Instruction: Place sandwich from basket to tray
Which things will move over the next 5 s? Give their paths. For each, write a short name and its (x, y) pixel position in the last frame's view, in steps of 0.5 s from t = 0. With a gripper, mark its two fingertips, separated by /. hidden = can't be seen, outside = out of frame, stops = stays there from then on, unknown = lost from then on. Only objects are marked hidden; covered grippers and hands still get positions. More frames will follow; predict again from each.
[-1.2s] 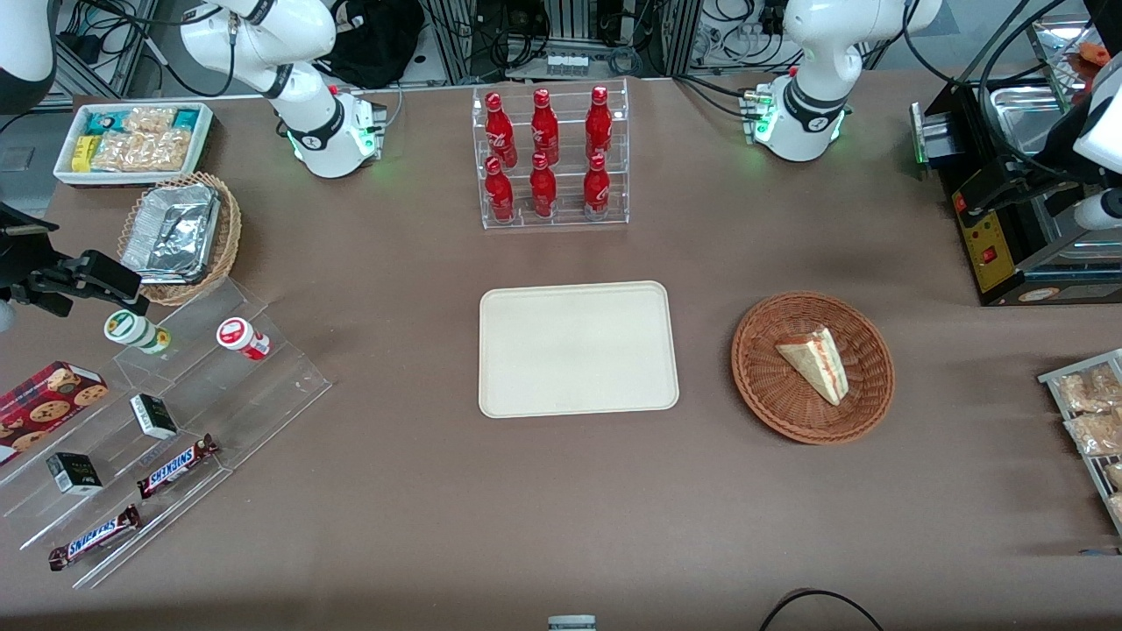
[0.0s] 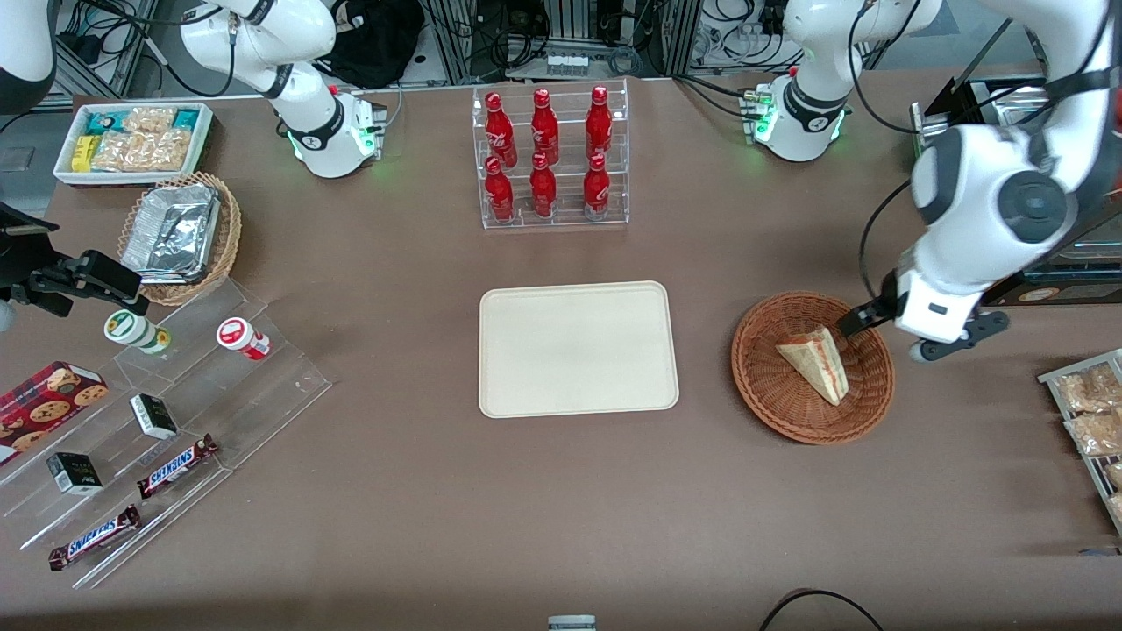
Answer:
wrapped triangular sandwich: (815, 363) (815, 363) (815, 363) (816, 362) (820, 355) (754, 350) (636, 348) (585, 349) stops
gripper: (848, 331)/(896, 310) (802, 348)/(837, 319) (796, 355)/(832, 327) (792, 362)/(818, 340) (823, 353)/(836, 343) (744, 321)/(758, 313) (604, 315)/(613, 313) (577, 329)/(584, 328) (565, 332)/(584, 330) (564, 331)/(612, 322) (671, 323)/(727, 299)

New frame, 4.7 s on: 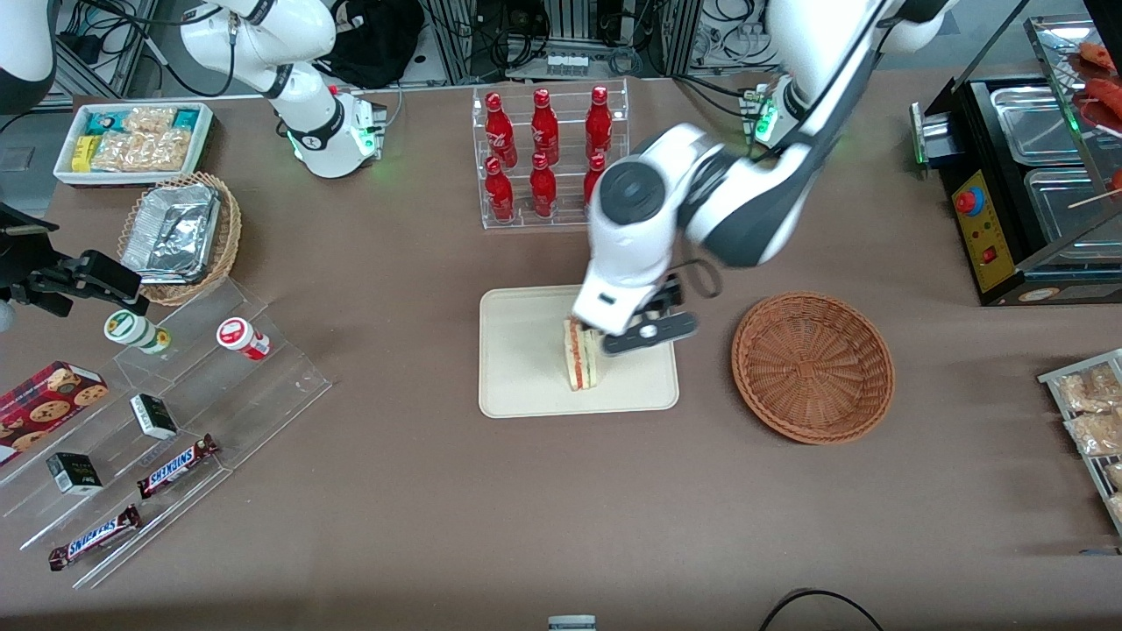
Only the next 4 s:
gripper: (602, 330)/(656, 315) (744, 307)/(804, 280) (891, 246)/(963, 226) (916, 199)/(993, 187) (930, 215)/(1008, 205) (947, 248)/(1026, 239) (965, 245)/(1042, 234) (973, 246)/(1049, 232) (963, 241)/(1037, 226)

